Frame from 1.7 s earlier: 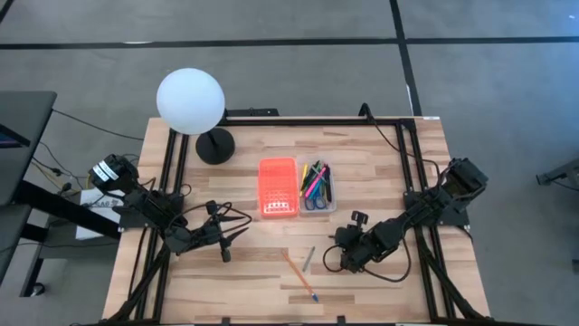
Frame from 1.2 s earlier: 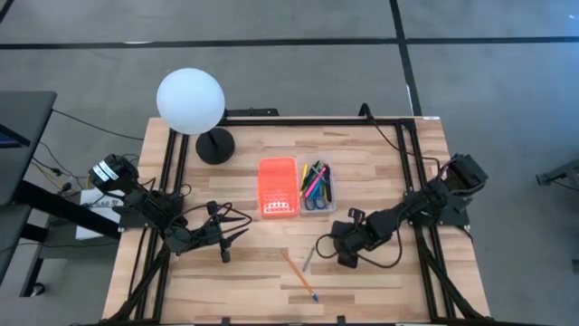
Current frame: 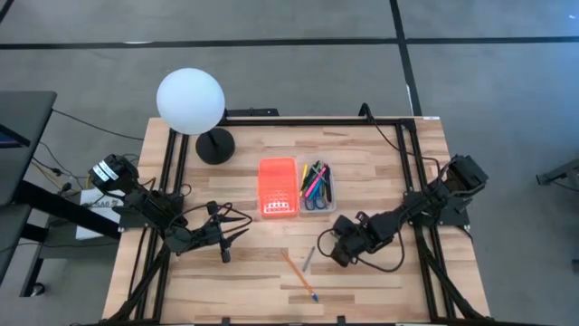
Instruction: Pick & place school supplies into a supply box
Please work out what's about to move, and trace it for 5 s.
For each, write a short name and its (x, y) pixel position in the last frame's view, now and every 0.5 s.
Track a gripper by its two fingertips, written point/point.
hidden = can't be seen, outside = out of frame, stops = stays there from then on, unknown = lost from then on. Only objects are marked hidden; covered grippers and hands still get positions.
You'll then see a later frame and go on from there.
robot's left gripper: (246, 219)/(249, 228) (246, 219)/(249, 228) (246, 219)/(249, 228) (246, 219)/(249, 228) (246, 219)/(249, 228) (255, 249)/(253, 259) (290, 260)/(288, 268) (303, 267)/(300, 274) (302, 267)/(298, 274) (298, 264)/(295, 271) (293, 264)/(291, 267)
robot's right gripper: (342, 241)/(343, 240) (339, 238)/(339, 238) (327, 231)/(327, 231) (320, 184)/(320, 184) (319, 184)/(322, 181) (320, 203)/(324, 197) (337, 239)/(338, 232) (352, 245)/(354, 239) stops

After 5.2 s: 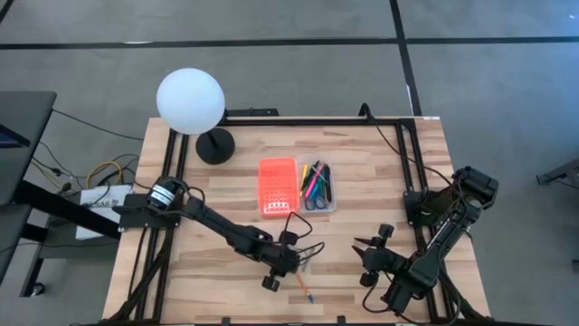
orange pencil with blue eraser: (299, 277) (294, 275) (289, 273) (288, 274) (288, 274) (288, 274) (288, 274) (286, 269) (280, 264) stops
robot's left gripper: (290, 264)/(289, 268) (283, 266)/(282, 270) (276, 268)/(275, 271) (280, 269)/(279, 273) (288, 273)/(286, 277) (293, 273)/(289, 281) (285, 267)/(282, 274) (278, 266)/(278, 267) (265, 265)/(264, 266) (275, 265)/(273, 271) (276, 263)/(274, 270)

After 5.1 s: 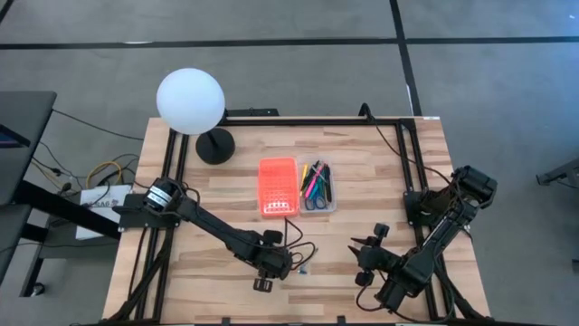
orange pencil with blue eraser: (279, 264) (278, 263) (274, 263) (273, 266) (283, 257) (310, 206) (328, 173) (323, 179) (319, 184) stops
gray crayon: (310, 258) (311, 255) (310, 249) (308, 244) stops
robot's left gripper: (275, 261)/(273, 269) (269, 261)/(269, 261) (262, 262)/(262, 262) (263, 262)/(263, 262) (284, 254)/(284, 254) (308, 202)/(308, 203) (326, 175)/(326, 175) (319, 181)/(320, 181) (311, 180)/(313, 182) (315, 180)/(319, 184) (326, 193)/(328, 198)

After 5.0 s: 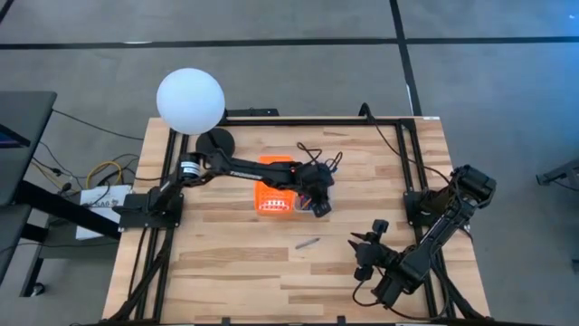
robot's left gripper: (326, 193)/(328, 198) (326, 188)/(328, 192) (325, 187)/(327, 192) (320, 179)/(322, 183) (320, 178)/(323, 182) (315, 169)/(317, 174) (313, 176)/(315, 180) (300, 183)/(302, 189) (291, 217)/(292, 223) (273, 237)/(275, 243) (286, 260)/(286, 267)
robot's right gripper: (349, 240)/(351, 233) (349, 238)/(352, 232) (349, 238)/(352, 232) (350, 238)/(352, 232) (350, 238)/(352, 232) (350, 239)/(352, 233) (350, 239)/(352, 233) (350, 240)/(353, 234) (338, 245)/(340, 239) (324, 239)/(325, 233) (312, 241)/(312, 235)

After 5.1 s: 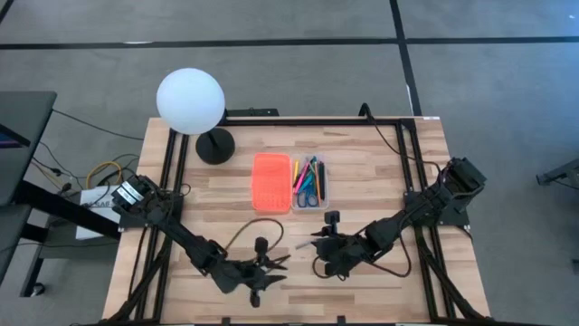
robot's left gripper: (288, 267)/(288, 274) (268, 254)/(267, 260) (264, 244)/(264, 250) stops
robot's right gripper: (311, 241)/(311, 235) (305, 249)/(304, 242) (302, 243)/(301, 236) (303, 247)/(302, 241) (305, 246)/(304, 239) (308, 245)/(308, 241) (312, 242)/(312, 241) (313, 241)/(313, 241) (307, 241)/(307, 241) (296, 222)/(296, 222) (303, 193)/(303, 192)

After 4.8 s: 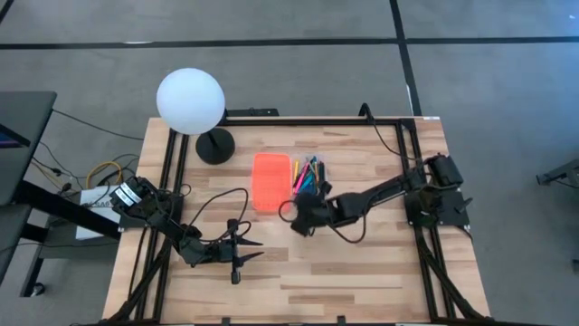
robot's left gripper: (263, 245)/(264, 251) (263, 242)/(264, 249) (262, 238)/(264, 244) (253, 216)/(256, 221) (260, 208)/(262, 213) (266, 199)/(269, 205) (267, 194)/(269, 200) (256, 189)/(260, 194) (252, 192)/(255, 197) (244, 182)/(247, 186) (244, 182)/(247, 186)
robot's right gripper: (296, 202)/(296, 202) (308, 186)/(309, 185) (311, 184)/(314, 182) (314, 189)/(317, 185) (336, 203)/(338, 199) (344, 216)/(345, 212) (355, 201)/(356, 196) (366, 181)/(368, 177) (353, 190)/(354, 186) (348, 178)/(350, 175) (339, 171)/(341, 169)

